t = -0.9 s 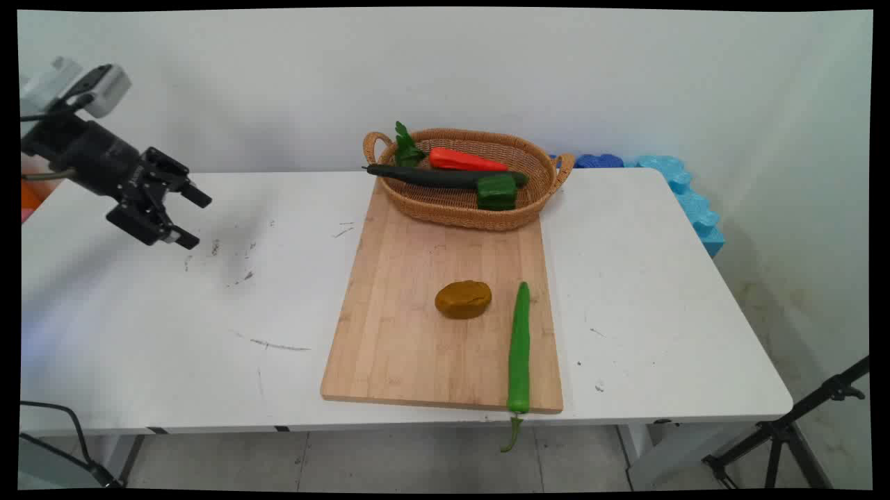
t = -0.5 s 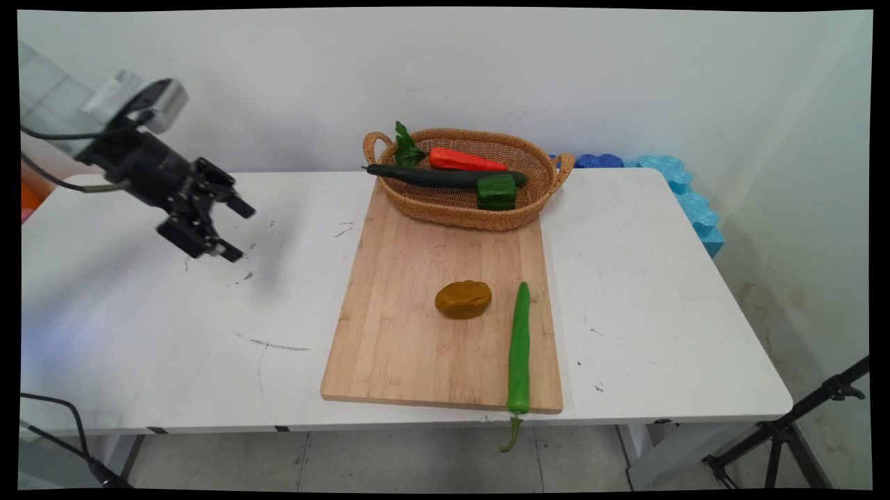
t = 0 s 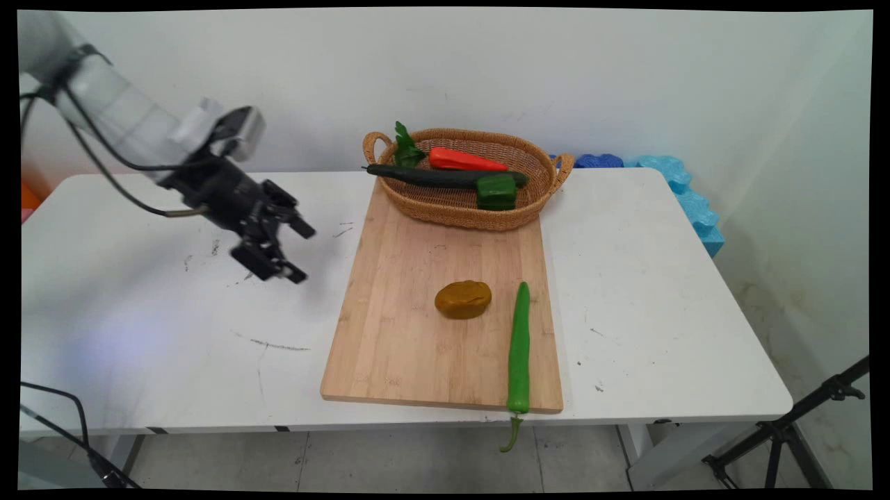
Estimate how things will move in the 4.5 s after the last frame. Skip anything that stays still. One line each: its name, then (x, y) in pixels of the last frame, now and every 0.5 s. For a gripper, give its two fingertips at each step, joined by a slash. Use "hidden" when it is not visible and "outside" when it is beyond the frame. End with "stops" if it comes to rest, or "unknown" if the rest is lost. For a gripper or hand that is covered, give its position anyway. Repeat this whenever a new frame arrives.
brown potato: (463, 300) (463, 300) (463, 300) (463, 300) (464, 299) (465, 299) (473, 276) (478, 224) (468, 190) (456, 163)
black robot gripper: (311, 233)/(303, 279) (378, 249)/(375, 293) (418, 261)/(418, 304) (456, 273)/(459, 315) (469, 280)/(477, 315) (473, 283)/(484, 314) (480, 261)/(491, 292) (483, 211)/(495, 241) (474, 178)/(484, 208) (461, 150)/(470, 180)

